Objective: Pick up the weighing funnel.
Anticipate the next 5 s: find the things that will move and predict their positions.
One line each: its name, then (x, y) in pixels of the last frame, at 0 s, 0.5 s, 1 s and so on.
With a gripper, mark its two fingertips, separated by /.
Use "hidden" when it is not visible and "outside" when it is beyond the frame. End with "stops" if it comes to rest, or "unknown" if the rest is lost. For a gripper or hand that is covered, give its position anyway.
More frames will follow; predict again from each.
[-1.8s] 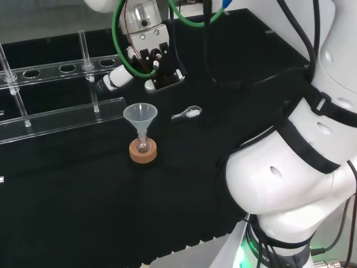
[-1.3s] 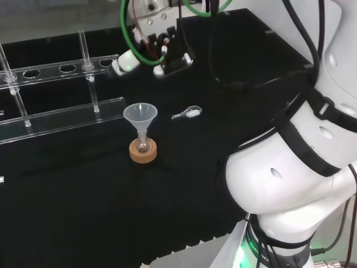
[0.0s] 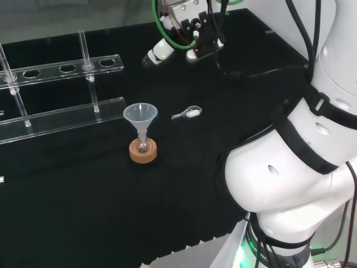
robot gripper: (147, 65)/(144, 59) (161, 77)/(158, 72) (169, 86)/(166, 80) (174, 92)/(171, 85) (179, 98)/(176, 91) (181, 105)/(179, 97) (182, 111)/(180, 103) (183, 116)/(181, 107) (186, 116)/(184, 107) (188, 117)/(186, 108) (190, 116)/(189, 107)

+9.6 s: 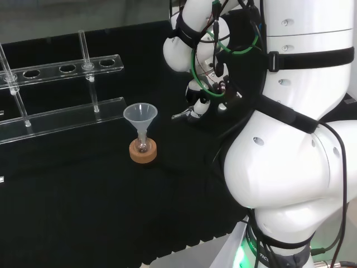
clear glass weighing funnel: (188, 113) (187, 112) (187, 112) (190, 111) (190, 112) (193, 111) (193, 111) (193, 111) (193, 110) stops

